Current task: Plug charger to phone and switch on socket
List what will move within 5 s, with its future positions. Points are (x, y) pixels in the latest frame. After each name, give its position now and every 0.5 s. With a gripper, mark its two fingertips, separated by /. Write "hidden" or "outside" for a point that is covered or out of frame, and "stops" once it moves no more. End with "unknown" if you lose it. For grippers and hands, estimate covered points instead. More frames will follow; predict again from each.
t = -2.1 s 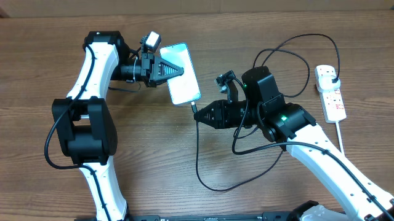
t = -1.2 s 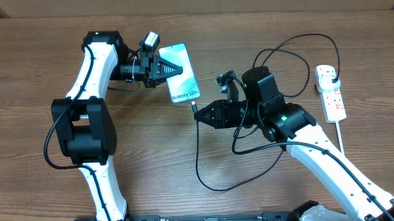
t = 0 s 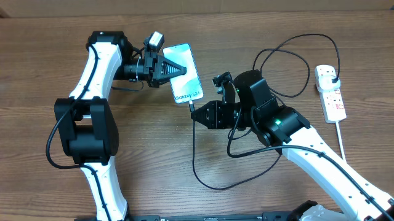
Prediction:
Galaxy smartphone: (183, 73) (184, 74) (185, 74) (185, 74) (186, 74) (187, 75) (188, 75) (191, 77) (187, 81) (181, 87) (182, 91)
robot's left gripper: (186, 70)/(186, 70) (188, 71)/(188, 71) (188, 71)/(188, 71) (188, 71)/(188, 70) (189, 71)/(189, 71) (191, 72)/(191, 72) (191, 72)/(191, 72) (193, 73)/(193, 73) (192, 82)/(192, 82) (182, 85)/(182, 85) (182, 90)/(183, 90)
robot's right gripper: (193, 116)/(193, 116) (193, 116)/(193, 116) (194, 116)/(194, 116) (197, 114)/(197, 114) (196, 113)/(196, 113) (196, 113)/(196, 113) (197, 112)/(197, 112) (196, 108)/(199, 108) (195, 110)/(207, 111) (202, 114)/(219, 116) (204, 114)/(221, 117)

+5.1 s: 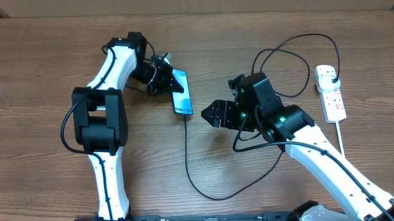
Galaxy smartphone: (182, 91) (182, 92) (182, 96) (182, 99) stops
robot's left gripper: (183, 91)/(183, 90) (181, 94)/(181, 94) (182, 97)/(183, 96) (180, 99)/(183, 98) (171, 102)/(180, 99) (162, 102)/(173, 100) (158, 70)/(173, 70) (160, 72)/(180, 73) (154, 72)/(185, 73) stops
robot's right gripper: (204, 114)/(222, 117) (204, 114)/(222, 117) (204, 114)/(222, 116) (205, 115)/(223, 118) (205, 116)/(223, 119) (207, 120)/(225, 121) (248, 97)/(252, 98) (314, 86)/(314, 86) (354, 85)/(354, 85) (351, 87)/(351, 87) (346, 91)/(346, 91)

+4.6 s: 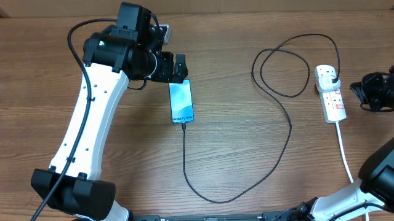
robot's right gripper: (353, 86)/(353, 86) (344, 90)/(344, 90) (353, 90)/(353, 90) (343, 88)/(343, 88) (340, 91)/(340, 91) (339, 91)/(339, 91) (338, 91)/(338, 91) (336, 92)/(336, 92) (342, 95)/(342, 95) (372, 74)/(372, 74) (308, 78)/(308, 78)

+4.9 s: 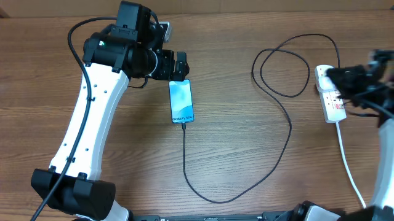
robot's right gripper: (323, 74)/(323, 74) (288, 90)/(288, 90) (309, 128)/(316, 129) (288, 122)/(318, 134) (291, 112)/(322, 120) (294, 114)/(326, 115) (275, 128)/(305, 123) (271, 130)/(300, 124) (273, 127)/(302, 122) stops

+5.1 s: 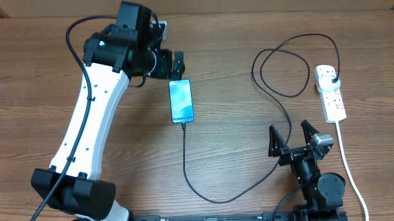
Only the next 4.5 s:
robot's left gripper: (151, 65)/(183, 66) (147, 36)/(183, 45) (126, 91)/(160, 100) (119, 118)/(153, 128) (123, 125)/(155, 135) stops

